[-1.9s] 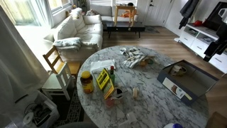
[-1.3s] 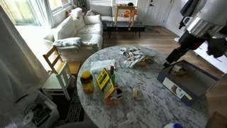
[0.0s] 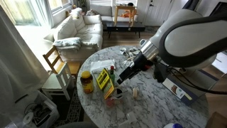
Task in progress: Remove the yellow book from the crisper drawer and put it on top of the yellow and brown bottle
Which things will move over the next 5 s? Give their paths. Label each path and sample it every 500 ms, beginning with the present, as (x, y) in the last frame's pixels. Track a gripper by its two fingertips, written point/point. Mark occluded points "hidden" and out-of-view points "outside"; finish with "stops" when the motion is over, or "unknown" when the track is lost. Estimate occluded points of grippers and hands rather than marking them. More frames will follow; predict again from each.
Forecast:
yellow book: (106, 84) (106, 84) (106, 84) (106, 84) (106, 84) (106, 83) (106, 82) (106, 80) (107, 74) (108, 68) (106, 62)
gripper: (128, 78)/(119, 83) (125, 79)/(114, 80) (120, 78)/(108, 79) (118, 82)/(106, 83) (117, 84)/(106, 85) (112, 86)/(108, 87) (111, 86)/(110, 86) (110, 81)/(109, 82) (111, 75)/(110, 75) (114, 67)/(113, 67) (113, 62)/(112, 62)

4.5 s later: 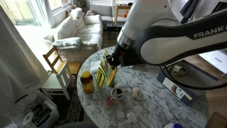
yellow book: (108, 68) (107, 62) (97, 58) (94, 61) (91, 64) (90, 69) (90, 72) (89, 74) (90, 74) (91, 74) (93, 75)
gripper: (114, 68)/(113, 68) (114, 62)/(112, 62) (104, 58)/(103, 58) (100, 61)/(99, 60) (98, 65)/(97, 64) (97, 72)/(96, 71) (98, 77)/(98, 76) (98, 79)/(97, 78) (98, 78)/(97, 77) (97, 77)/(96, 76) (100, 78)/(94, 73)

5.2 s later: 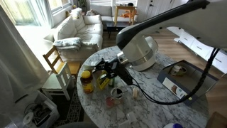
yellow book: (93, 75) (93, 75) (94, 75) (94, 75) (94, 75) (94, 75) (94, 75) (94, 75) (94, 75) (96, 75) (93, 69)
gripper: (100, 78)/(93, 72) (97, 77)/(94, 75) (103, 68)/(95, 61) (105, 68)/(96, 59) (105, 68)/(96, 58) (105, 70)/(97, 61) (104, 69)/(97, 61) (101, 68)/(96, 64) (99, 69)/(97, 66) (98, 67)/(98, 66) (97, 61)/(97, 60)

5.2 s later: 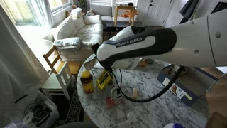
yellow book: (92, 67) (87, 66) (85, 66) (88, 68) (88, 69) (88, 70) (88, 71) (88, 72) (87, 73) stops
gripper: (96, 58)/(95, 57) (91, 54)/(90, 53) (93, 58)/(92, 57) (98, 64)/(97, 63) (98, 69)/(97, 68) (99, 72)/(98, 72) (100, 77)/(100, 76) (99, 79)/(99, 78) (98, 81)/(97, 80) (97, 82)/(96, 82) (96, 84)/(95, 83)

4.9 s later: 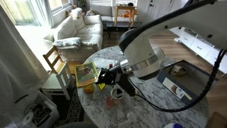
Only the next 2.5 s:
gripper: (96, 83)/(95, 83) (96, 84)/(95, 83) (100, 86)/(93, 81) (107, 80)/(97, 73) (120, 64)/(111, 58) (131, 55)/(125, 50)

